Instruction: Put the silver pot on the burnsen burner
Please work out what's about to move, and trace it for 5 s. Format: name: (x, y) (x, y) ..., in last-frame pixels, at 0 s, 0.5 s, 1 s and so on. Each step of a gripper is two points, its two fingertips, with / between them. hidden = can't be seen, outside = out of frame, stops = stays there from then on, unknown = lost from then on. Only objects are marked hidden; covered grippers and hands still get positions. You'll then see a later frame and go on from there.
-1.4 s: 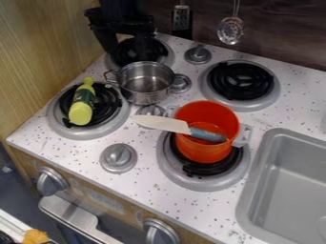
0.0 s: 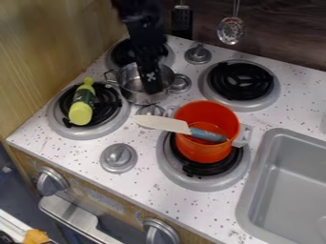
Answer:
silver pot: (146, 83) (146, 83) (146, 83) (147, 84) (145, 84) (149, 74) (149, 60) (146, 51) (144, 49) stops
black robot gripper: (143, 70)/(155, 93) (140, 82)/(151, 105) (141, 92)/(149, 116) (141, 95)/(147, 111) (141, 98)/(144, 104) (143, 88)/(147, 94) (141, 75)/(144, 81) (136, 66)/(139, 72) (134, 64)/(137, 69) (133, 61)/(137, 68) (134, 58)/(143, 71)

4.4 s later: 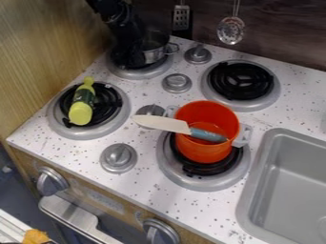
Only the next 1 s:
black robot gripper: (133, 62)/(136, 67) (134, 58)/(142, 70) (135, 55)/(147, 73)

